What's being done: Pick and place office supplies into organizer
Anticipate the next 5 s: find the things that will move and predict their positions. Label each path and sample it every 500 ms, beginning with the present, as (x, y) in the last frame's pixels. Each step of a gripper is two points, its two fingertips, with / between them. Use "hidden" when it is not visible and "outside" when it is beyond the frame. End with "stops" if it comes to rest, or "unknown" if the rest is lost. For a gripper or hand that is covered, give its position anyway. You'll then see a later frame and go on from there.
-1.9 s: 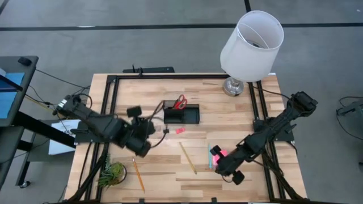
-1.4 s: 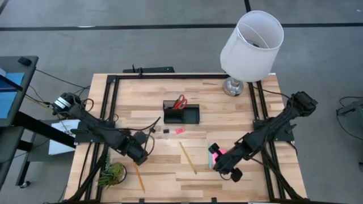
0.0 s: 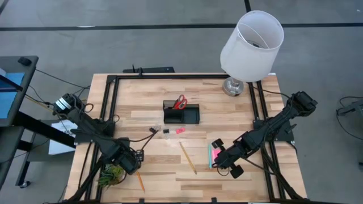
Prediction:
orange pencil: (138, 175) (138, 175) (138, 175) (139, 176) (139, 176) (137, 176) (138, 176) (141, 173) (149, 165) hidden hidden
robot's left gripper: (127, 159)/(131, 159) (131, 160)/(134, 159) (127, 160)/(130, 160) (132, 156)/(136, 156) (140, 155)/(143, 155) (138, 156)/(141, 156) (139, 157)/(141, 157) (141, 156)/(141, 156) (152, 145)/(152, 145) (159, 107)/(159, 107) (172, 86)/(173, 86)
robot's right gripper: (218, 164)/(218, 164) (218, 161)/(218, 161) (217, 160)/(217, 160) (215, 157)/(215, 157) stops

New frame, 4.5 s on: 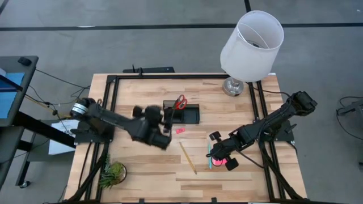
robot's left gripper: (159, 107)/(159, 107) (172, 86)/(173, 86) (186, 88)/(186, 88) (188, 87)/(188, 88) (186, 92)/(187, 93) (180, 84)/(182, 86) (137, 89)/(139, 91) (160, 125)/(161, 127) (164, 130)/(165, 132) stops
robot's right gripper: (215, 156)/(215, 156) (215, 155)/(215, 155) (215, 155)/(215, 155) (215, 155)/(215, 155) (215, 155)/(215, 155) (217, 152)/(217, 152) (221, 140)/(221, 140) (224, 146)/(224, 146) (216, 153)/(215, 150) (215, 170)/(211, 167) (214, 171)/(210, 170)

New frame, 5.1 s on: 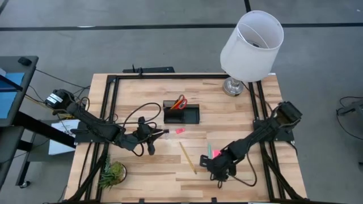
robot's right gripper: (213, 172)/(209, 171) (214, 169)/(210, 169) (213, 170)/(209, 169) (214, 170)/(211, 170) (214, 169)/(211, 169) (210, 169)/(210, 169) (209, 169)/(209, 169) (209, 169)/(207, 168) (209, 166)/(207, 165) (209, 165)/(208, 165) (197, 163)/(197, 163)

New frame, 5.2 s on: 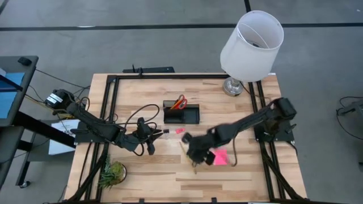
yellow pencil: (188, 158) (168, 171) (150, 177) (140, 181) stops
robot's left gripper: (163, 131)/(163, 133) (162, 129)/(163, 131) (167, 138)/(168, 140) (180, 144)/(180, 147) (179, 148)/(179, 150) (181, 148)/(180, 150) (181, 144)/(181, 146) (182, 148)/(182, 151) (182, 155)/(182, 157) (184, 157)/(184, 160) (183, 160)/(183, 162)
robot's right gripper: (188, 153)/(188, 153) (184, 94)/(184, 94) (180, 114)/(180, 114) (189, 111)/(189, 111) (192, 117)/(192, 117) (192, 119)/(192, 119) stops

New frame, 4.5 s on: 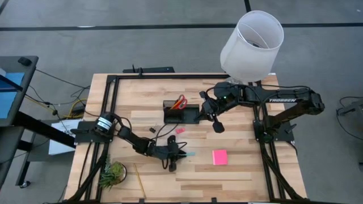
teal pen: (183, 155) (182, 158) (182, 161) (182, 165) stops
robot's left gripper: (184, 157)/(184, 160) (183, 160)/(183, 162) (182, 161)/(183, 163) (180, 167)/(180, 170) (178, 167)/(179, 169) (179, 165)/(180, 167) (182, 163)/(183, 164) (182, 163)/(183, 166) (178, 167)/(179, 170) (176, 168)/(178, 173) (176, 168)/(178, 173)

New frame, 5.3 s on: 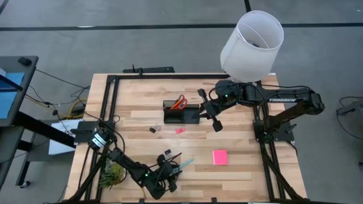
robot's left gripper: (177, 167)/(179, 171) (176, 167)/(178, 172) (176, 166)/(178, 170) (177, 164)/(178, 167) (180, 163)/(180, 164) (178, 137)/(179, 138) (165, 105)/(165, 106) (164, 104)/(164, 105) (167, 103)/(166, 107) (167, 94)/(168, 101) (156, 94)/(159, 100)
robot's right gripper: (192, 118)/(192, 118) (194, 127)/(194, 127) (198, 139)/(198, 139) (206, 155)/(206, 155) (209, 161)/(209, 161) (213, 169)/(213, 169) (211, 171)/(211, 171) (199, 165)/(199, 165) (196, 156)/(196, 156) (201, 146)/(201, 146) (222, 138)/(222, 138)

